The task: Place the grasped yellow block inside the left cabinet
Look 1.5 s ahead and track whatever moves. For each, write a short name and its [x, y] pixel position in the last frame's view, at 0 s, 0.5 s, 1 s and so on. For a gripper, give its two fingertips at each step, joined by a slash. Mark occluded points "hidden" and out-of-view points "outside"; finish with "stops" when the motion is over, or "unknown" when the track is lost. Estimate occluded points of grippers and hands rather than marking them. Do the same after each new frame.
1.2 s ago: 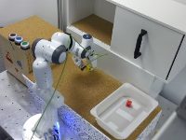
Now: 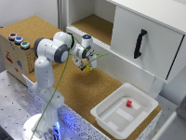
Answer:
yellow block: [89, 69] [89, 63] [88, 44] [90, 31]
gripper: [92, 66]/[89, 62] [92, 59]/[90, 58] [89, 40]/[86, 39] [92, 29]/[89, 28]

